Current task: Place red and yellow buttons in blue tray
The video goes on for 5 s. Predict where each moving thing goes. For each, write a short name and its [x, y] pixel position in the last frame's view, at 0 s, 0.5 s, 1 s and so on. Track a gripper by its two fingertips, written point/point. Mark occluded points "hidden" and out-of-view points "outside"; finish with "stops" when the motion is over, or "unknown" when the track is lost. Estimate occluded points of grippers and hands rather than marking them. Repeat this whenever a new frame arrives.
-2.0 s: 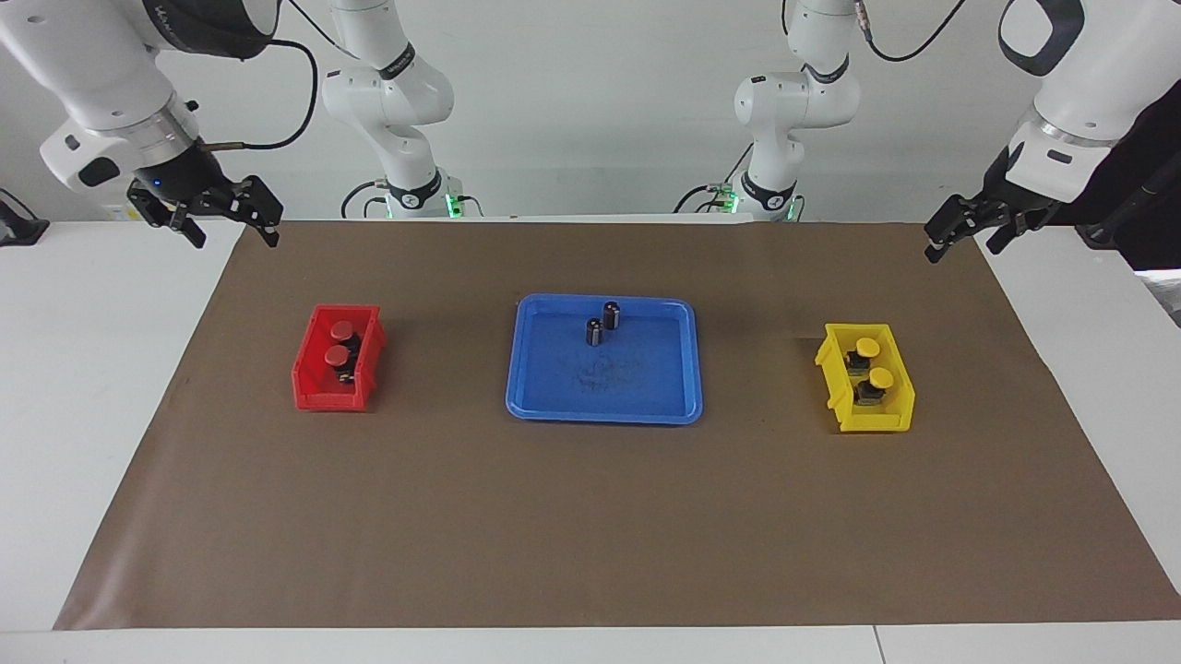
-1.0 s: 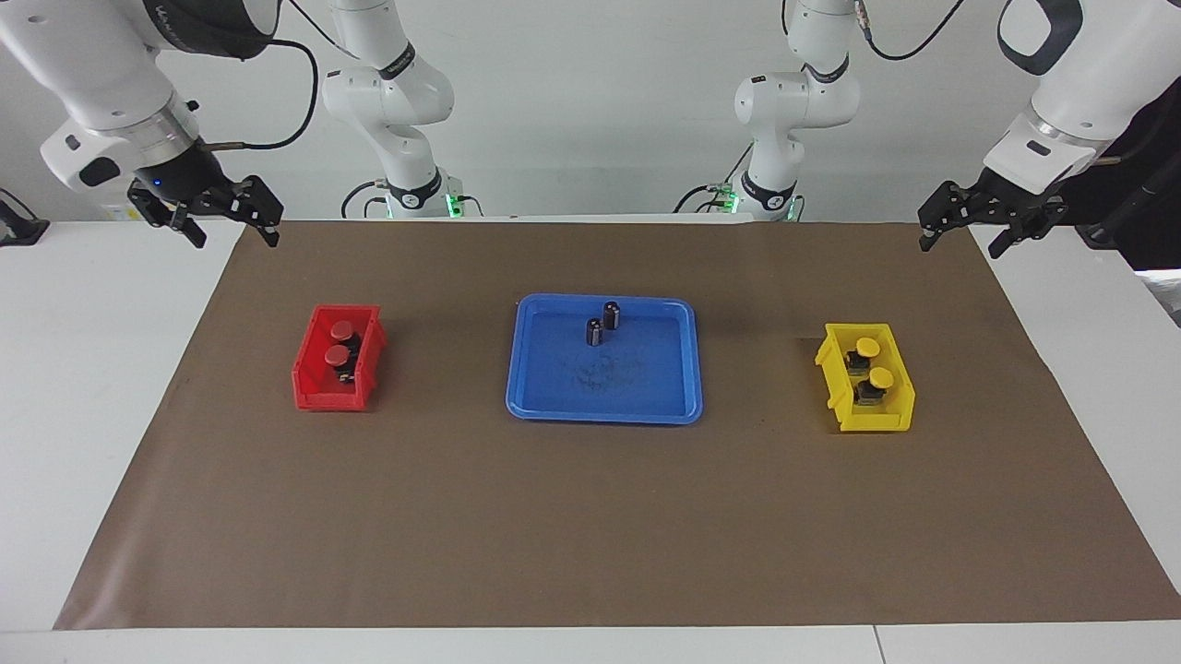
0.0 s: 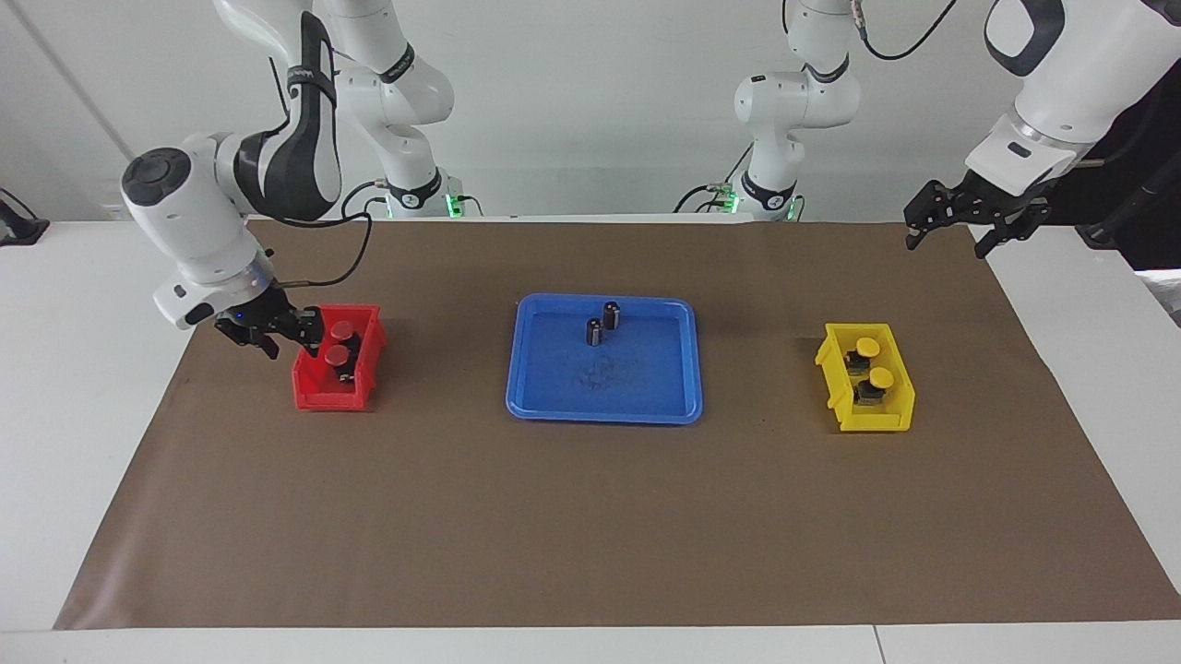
red push button: [340, 363] [340, 363] [340, 363] [340, 363] [340, 363] [340, 363] [329, 351] [403, 347] [555, 357] [602, 368] [598, 369]
robot's left gripper: [915, 245]/[979, 252] [930, 244]/[994, 249] [936, 244]/[998, 249] [924, 266]/[984, 269] [922, 261]/[982, 264] [922, 261]/[982, 263] [922, 261]/[982, 264] [922, 261]/[982, 264] [923, 262]/[982, 264] [920, 291]/[978, 291] [890, 360]/[936, 359]
robot's right gripper: [276, 355]/[314, 354] [308, 363]/[340, 361] [316, 359]/[347, 358] [317, 360]/[348, 358] [319, 361]/[347, 359] [322, 363]/[347, 361] [315, 356]/[339, 353] [373, 343]/[401, 341] [544, 352]/[569, 353] [593, 365]/[616, 367] [585, 368]/[608, 370]

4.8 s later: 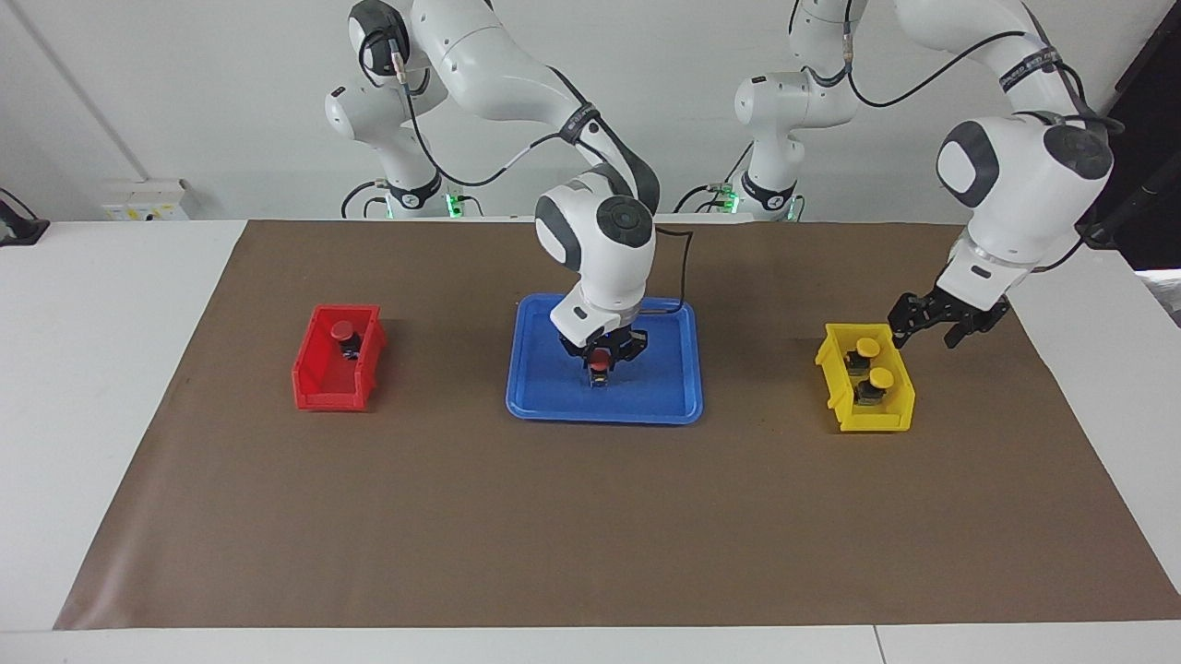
yellow push button: [875, 386] [875, 386] [875, 386] [875, 386] [889, 370] [782, 368] [675, 371] [644, 371] stops
robot's left gripper: [900, 345]/[949, 344] [869, 376]/[913, 374] [867, 376]/[904, 375] [863, 382]/[898, 380] [878, 375]/[900, 374] [783, 361]/[808, 358] [653, 364]/[675, 362] [629, 370]/[650, 367] [633, 360]/[670, 355] [815, 338]/[872, 332] [908, 338]/[961, 335]
robot's right gripper: [586, 366]/[608, 368] [581, 368]/[614, 371] [480, 360]/[520, 361] [357, 333]/[402, 331] [315, 344]/[356, 340] [317, 341]/[355, 337] [322, 340]/[358, 336] [325, 339]/[361, 335] [330, 339]/[352, 337] [312, 328]/[335, 325] [342, 327]/[370, 324]

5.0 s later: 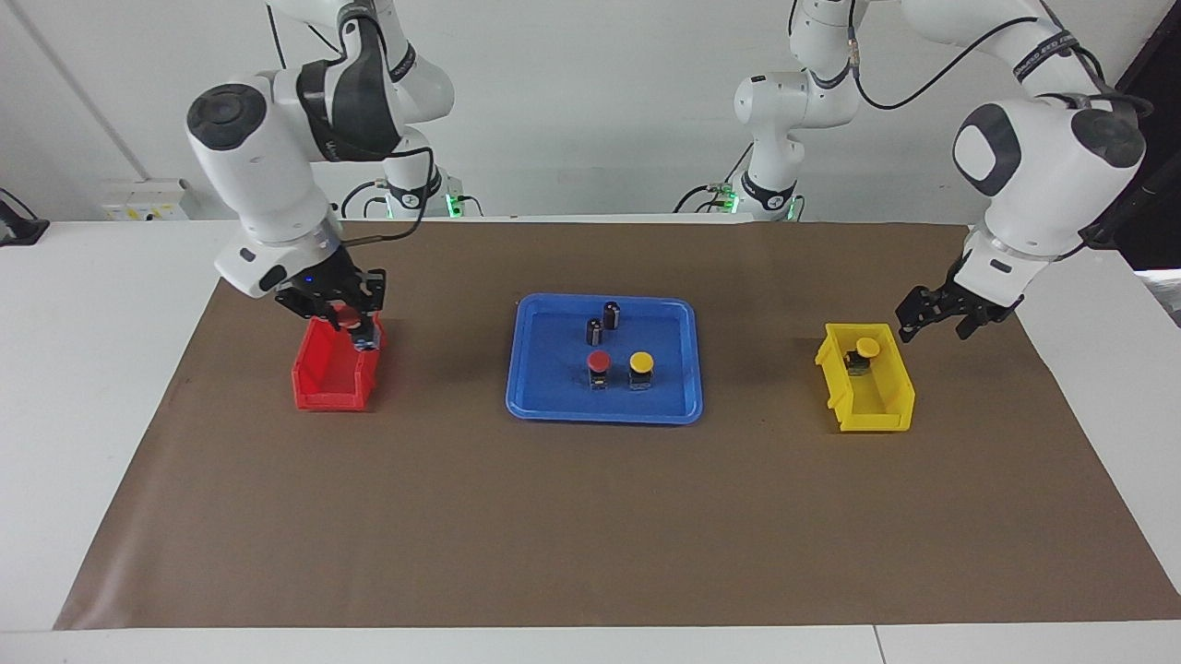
red push button: [356, 328] [524, 354] [540, 370] [549, 381] stops
yellow push button: [862, 356] [862, 356] [862, 356] [862, 356] [828, 352] [778, 347] [710, 350] [676, 359] [674, 363] stops
robot's left gripper: [909, 337]/[962, 333] [872, 352]/[907, 350] [855, 348]/[889, 346] [852, 350]/[885, 348] [860, 349]/[881, 348] [822, 330]/[846, 329] [688, 346]/[710, 346] [666, 353]/[688, 352] stops
robot's right gripper: [339, 327]/[366, 324] [510, 350]/[535, 350] [546, 383]/[569, 385] [535, 379]/[557, 381] [509, 379]/[562, 385] [353, 330]/[414, 342] [223, 264]/[286, 273] [194, 236]/[258, 243] [214, 237]/[279, 242] stops

